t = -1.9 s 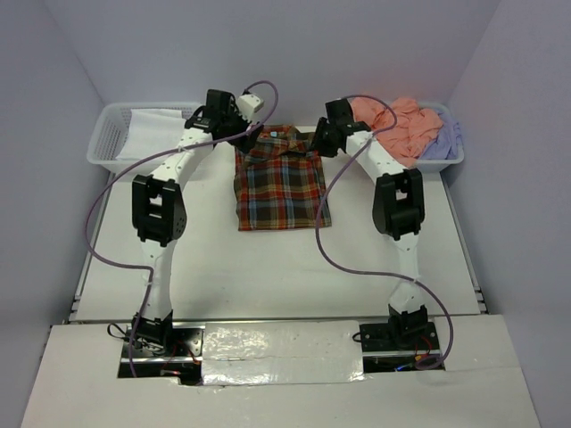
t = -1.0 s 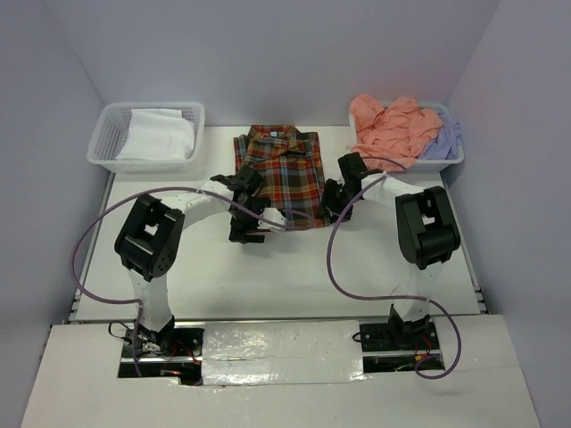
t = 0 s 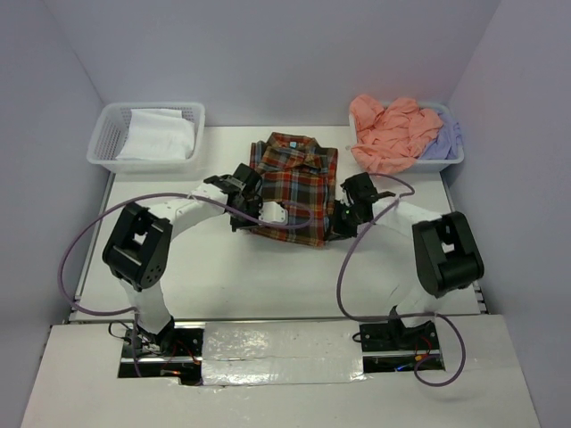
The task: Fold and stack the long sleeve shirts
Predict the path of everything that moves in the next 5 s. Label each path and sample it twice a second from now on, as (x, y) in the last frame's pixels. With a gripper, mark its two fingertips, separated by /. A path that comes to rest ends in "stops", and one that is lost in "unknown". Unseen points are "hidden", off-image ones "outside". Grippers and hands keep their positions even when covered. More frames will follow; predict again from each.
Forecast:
plaid long sleeve shirt: (291, 190) (288, 225) (284, 220) (285, 200) (282, 192) (283, 228) (285, 249) (287, 242) (288, 238) stops
robot's left gripper: (248, 227)/(248, 227) (234, 267)/(234, 267) (244, 211)/(244, 211) (249, 187)/(249, 187) (241, 197)/(241, 197) (228, 263)/(228, 263) (245, 228)/(245, 228) (252, 208)/(252, 208) (234, 182)/(247, 191) (265, 207)/(269, 212) (257, 217)/(264, 221)
robot's right gripper: (325, 239)/(325, 239) (325, 270)/(325, 270) (331, 225)/(331, 225) (328, 195)/(328, 195) (328, 201)/(328, 201) (326, 260)/(326, 260) (337, 249)/(337, 249) (334, 218)/(334, 218) (338, 178)/(347, 182) (310, 219)/(310, 219) (318, 216)/(318, 216)

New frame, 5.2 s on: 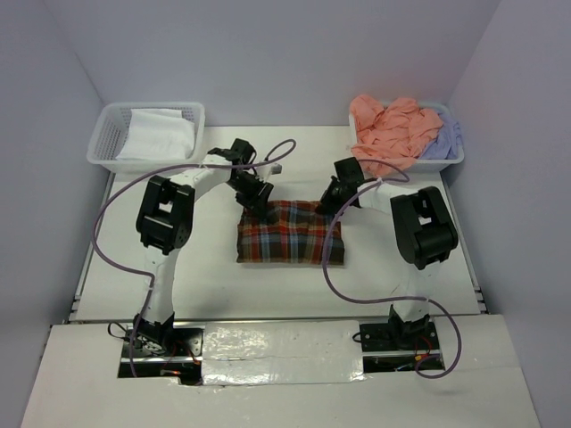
plaid long sleeve shirt: (290, 233) (288, 229) (288, 230) (288, 230) (288, 230) (288, 230) (289, 230) (287, 228) (265, 208) (247, 180) (236, 167)
robot's left gripper: (257, 214)/(264, 219) (246, 180)/(257, 187) (274, 231)/(282, 240) (271, 236)/(280, 246) (228, 193)/(247, 205) (232, 234)/(252, 235) (248, 245)/(263, 238) (257, 244)/(257, 244) (235, 210)/(235, 210) (220, 171)/(220, 171) (208, 155)/(208, 155)
robot's right gripper: (318, 209)/(318, 209) (321, 186)/(323, 186) (316, 238)/(316, 238) (323, 242)/(323, 242) (329, 222)/(340, 226) (330, 237)/(345, 244) (321, 234)/(335, 241) (319, 233)/(332, 241) (328, 235)/(342, 242) stops

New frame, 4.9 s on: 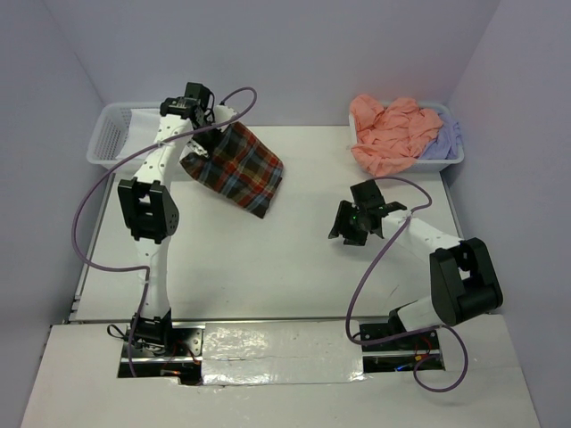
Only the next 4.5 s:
plaid long sleeve shirt: (236, 169) (237, 161) (237, 155) (194, 116) (150, 112) (149, 122) (148, 133) stops
robot's left gripper: (208, 158)/(208, 158) (211, 151)/(211, 151) (212, 146)/(212, 146) (171, 123)/(171, 123) (132, 118)/(132, 118) (125, 154)/(130, 152) (95, 145)/(123, 143) (111, 115)/(126, 119) (133, 145)/(150, 149) (138, 128)/(167, 138)
robot's right gripper: (330, 236)/(344, 242) (332, 236)/(346, 242) (334, 237)/(347, 242) (335, 240)/(349, 245) (337, 237)/(351, 242) (339, 237)/(353, 241) (337, 234)/(351, 238) (336, 233)/(349, 237) (335, 233)/(349, 237) (341, 223)/(358, 228)

